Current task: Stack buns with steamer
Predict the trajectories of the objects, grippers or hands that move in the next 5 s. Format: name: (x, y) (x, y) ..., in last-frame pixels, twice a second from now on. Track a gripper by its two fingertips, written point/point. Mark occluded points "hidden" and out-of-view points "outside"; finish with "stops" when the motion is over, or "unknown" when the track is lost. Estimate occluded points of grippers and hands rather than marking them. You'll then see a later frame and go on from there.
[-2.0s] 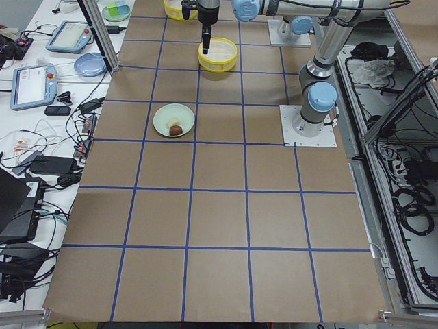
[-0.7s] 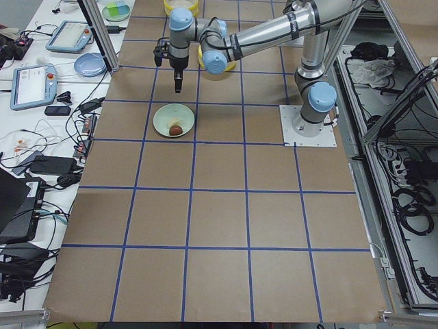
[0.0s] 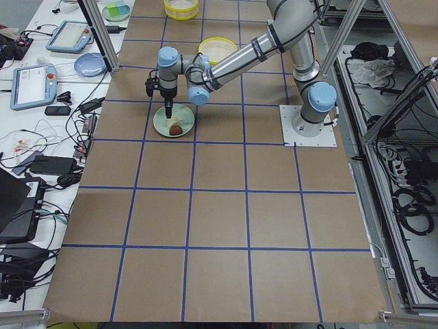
white bun: (173, 123) (173, 123) (173, 123) (173, 118) (182, 100) (197, 74) (211, 49) (223, 49) (228, 52) (229, 52) hidden
yellow steamer tier: (181, 7) (181, 7) (181, 7) (181, 7) (181, 7) (181, 7) (181, 7) (181, 7) (183, 6) (187, 6) (191, 5)
robot's left gripper: (169, 118)/(169, 104) (172, 122)/(172, 109) (173, 121)/(173, 115) (173, 117)/(173, 117) (175, 95)/(175, 94) (195, 51)/(195, 51) (213, 40)/(213, 39) (218, 43)/(217, 39) (217, 46)/(215, 34) (197, 55)/(196, 42) (186, 82)/(186, 68)

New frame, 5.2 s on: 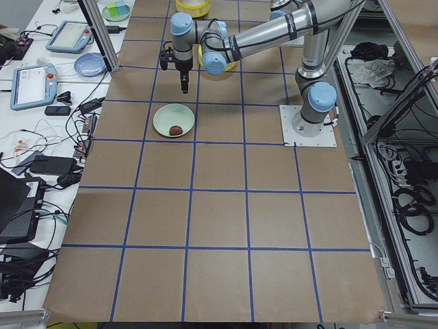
brown bun: (176, 130) (176, 130) (176, 130) (175, 130) (175, 129) (175, 128) (174, 123) (172, 118) (177, 103) (186, 82) (194, 62)
yellow steamer tier: (193, 4) (198, 5) (204, 17) (209, 31) (214, 41) (218, 43) stops
robot's left gripper: (186, 93)/(186, 78) (182, 117)/(181, 103) (179, 132)/(178, 118) (181, 135)/(179, 122) (179, 134)/(178, 123) (178, 133)/(177, 122) (178, 132)/(178, 125) (176, 126)/(176, 124) (177, 101)/(177, 99) (186, 79)/(186, 78) (197, 64)/(196, 62)
robot's right gripper: outside outside (204, 5)/(204, 4) (209, 20)/(209, 19) (213, 30)/(213, 29) (215, 31)/(214, 30) (215, 31)/(215, 30) (215, 32)/(215, 31) (215, 32)/(214, 31) (214, 32)/(214, 31) (215, 33)/(213, 26)

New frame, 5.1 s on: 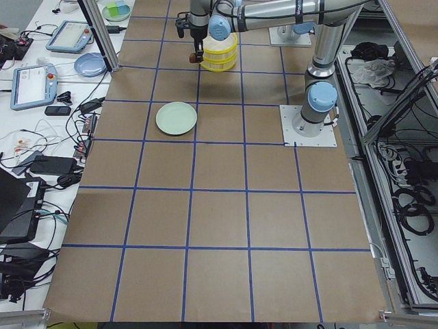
brown bun: (196, 58) (205, 47) (212, 40) (217, 39) (220, 42) (221, 44) stops
robot's left gripper: (198, 61)/(198, 60) (208, 51)/(208, 50) (216, 39)/(215, 38) (219, 39)/(218, 37) (222, 44)/(218, 34) (220, 42)/(216, 30) (208, 44)/(206, 31) (204, 50)/(202, 37) stops
robot's right gripper: (214, 33)/(212, 24) (205, 17)/(203, 6) outside stops

